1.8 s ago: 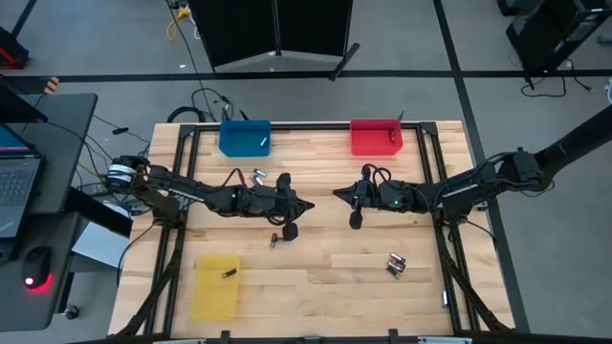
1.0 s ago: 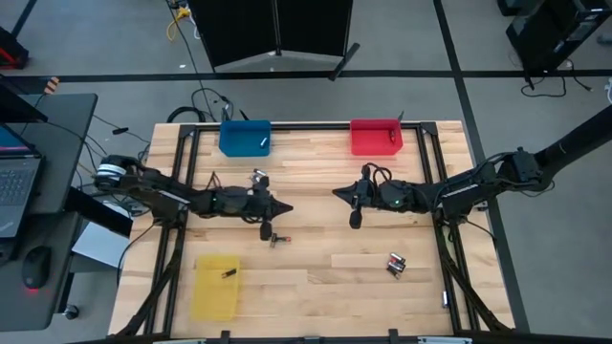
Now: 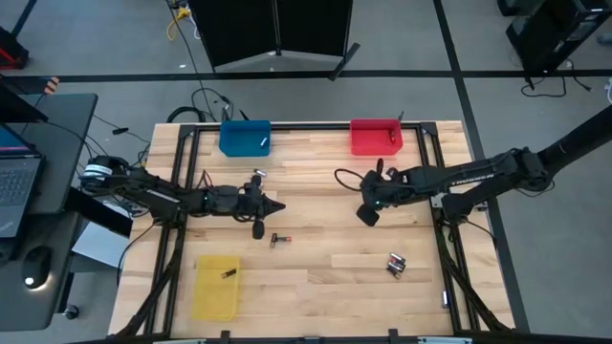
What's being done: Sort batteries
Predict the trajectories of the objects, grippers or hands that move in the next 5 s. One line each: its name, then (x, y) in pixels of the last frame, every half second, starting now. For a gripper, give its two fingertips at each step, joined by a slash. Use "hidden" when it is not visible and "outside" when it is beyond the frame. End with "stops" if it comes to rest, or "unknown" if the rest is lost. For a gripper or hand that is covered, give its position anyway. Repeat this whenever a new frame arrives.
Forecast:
robot's left gripper: (285, 206)/(286, 206) (286, 197)/(286, 198) (285, 198)/(285, 199) (284, 200)/(284, 200) (284, 199)/(284, 200) (284, 199)/(284, 200) (284, 199)/(284, 200) (284, 199)/(284, 199) (284, 199)/(284, 199) (284, 198)/(284, 199) (287, 190)/(288, 191)
robot's right gripper: (368, 198)/(369, 197) (374, 228)/(377, 223) (390, 249)/(395, 244) (394, 256)/(398, 250) (395, 257)/(399, 250) (396, 257)/(400, 251) (394, 255)/(398, 249) (395, 256)/(398, 249) (402, 250)/(405, 244) (391, 248)/(392, 246) (346, 226)/(347, 223)

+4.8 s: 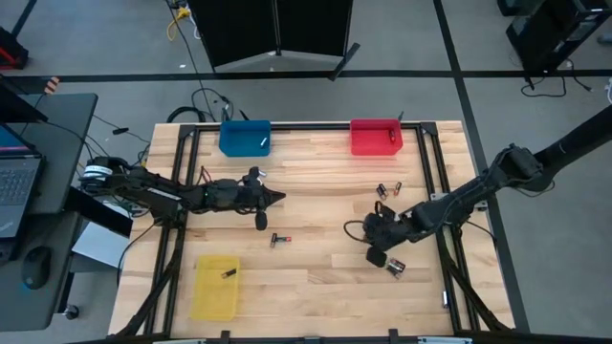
silver battery: (264, 142) (264, 142) (264, 142) (264, 142) (264, 142) (264, 143) (263, 144) (263, 144) hidden hidden (256, 157)
gray battery: hidden hidden (254, 181) (254, 181) (254, 181) (254, 181) (254, 181) (254, 181) (251, 184) (246, 189) (239, 194)
robot's left gripper: (286, 196)/(286, 196) (280, 165)/(280, 166) (245, 143)/(245, 144) (223, 138)/(229, 141) (221, 139)/(229, 143) (224, 143)/(232, 146) (221, 138)/(230, 141) (219, 139)/(227, 142) (222, 138)/(223, 138) (223, 126)/(223, 127) (221, 135)/(221, 135)
robot's right gripper: (362, 240)/(363, 237) (338, 202)/(339, 199) (335, 183)/(337, 181) stops

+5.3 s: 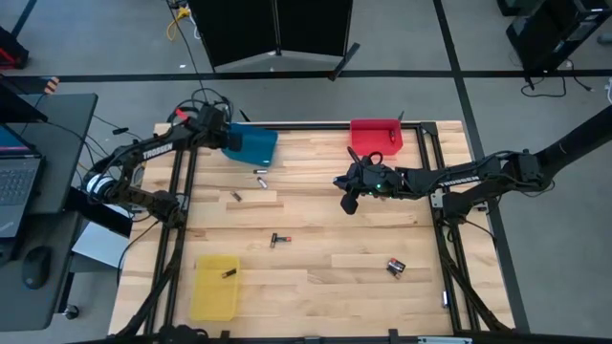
blue bin: (251, 144) (253, 144) (256, 143) (257, 144) (257, 144) (257, 144) (257, 144) (257, 144) (259, 144) stops
gray battery: (236, 196) (237, 196) (237, 196) (240, 194) (243, 191) (247, 188) (253, 182) (257, 178) stops
robot's left gripper: (226, 140)/(227, 140) (232, 138)/(234, 138) (230, 133)/(236, 134) (235, 118)/(240, 121) (239, 122)/(242, 125) stops
robot's right gripper: (334, 182)/(336, 180) (334, 176)/(335, 173) (334, 174)/(335, 171) (315, 154)/(317, 151) (273, 139)/(274, 137) (259, 143)/(261, 140) (266, 147)/(267, 145) stops

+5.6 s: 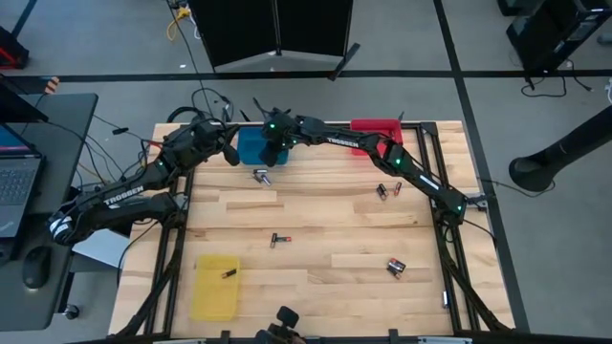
black and copper battery: (381, 193) (381, 193) (381, 193) (381, 193) (381, 193) (381, 193) (381, 193) hidden hidden hidden (315, 184)
robot's left gripper: (239, 125)/(240, 126) (240, 126)/(241, 127) (245, 131)/(245, 132) (248, 136)/(248, 136) (265, 154)/(265, 155) (277, 161)/(277, 161) (280, 158)/(280, 158) (280, 158)/(280, 158) (280, 159)/(280, 159) (287, 163)/(287, 163) (292, 185)/(292, 187)
robot's right gripper: (266, 149)/(269, 145) (261, 149)/(265, 144) (266, 150)/(266, 149) (273, 163)/(273, 163) (313, 166)/(313, 166) (356, 179)/(356, 179) (376, 190)/(379, 188) (377, 196)/(381, 193) (372, 201)/(376, 198) (338, 196)/(340, 194) (314, 187)/(315, 184)

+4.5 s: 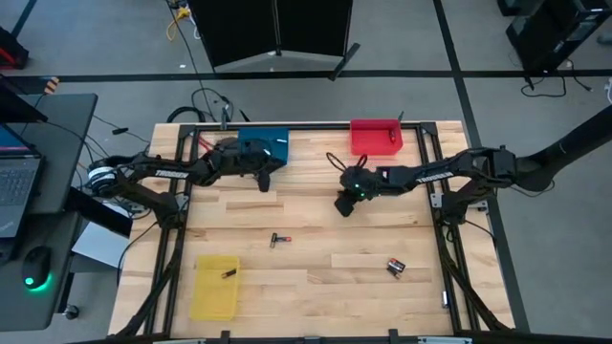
black and copper battery: hidden (315, 184) (311, 194) (312, 202) (313, 202) (311, 203) (285, 215) (258, 231) hidden hidden hidden
robot's left gripper: (287, 163)/(287, 163) (292, 185)/(292, 187) (304, 198)/(302, 205) (315, 203)/(313, 212) (318, 207)/(317, 211) (316, 206)/(316, 210) (287, 218)/(287, 221) (232, 255)/(232, 258) (211, 279)/(211, 283) (211, 273)/(211, 277) (209, 270)/(210, 276)
robot's right gripper: (338, 196)/(340, 194) (314, 187)/(315, 184) (310, 198)/(310, 194) (310, 206)/(310, 202) (311, 205)/(311, 201) (312, 202)/(314, 190) (316, 201)/(317, 188) stops

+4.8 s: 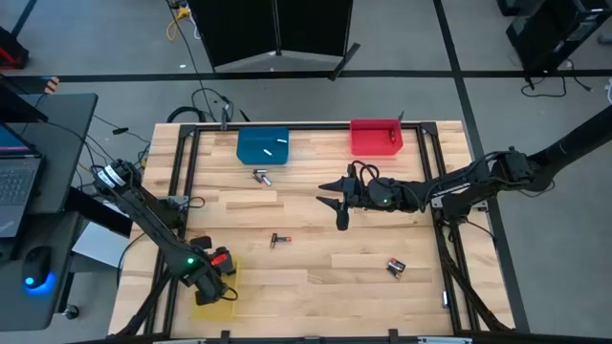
robot's left gripper: (210, 270)/(210, 276) (206, 268)/(207, 272) (232, 246)/(232, 247) (275, 232)/(275, 232) (291, 221)/(291, 221) (293, 213)/(293, 213) (292, 211)/(292, 211) (292, 210)/(292, 210) (293, 210)/(293, 210) (293, 207)/(293, 207) (295, 201)/(295, 201)
robot's right gripper: (317, 198)/(319, 188) (317, 198)/(319, 188) (320, 205)/(321, 204) (340, 231)/(340, 230) (384, 255)/(385, 253) (394, 261)/(398, 255) (395, 262)/(398, 256) (397, 260)/(400, 255) (402, 260)/(405, 254) (403, 260)/(405, 256) (376, 243)/(378, 240)

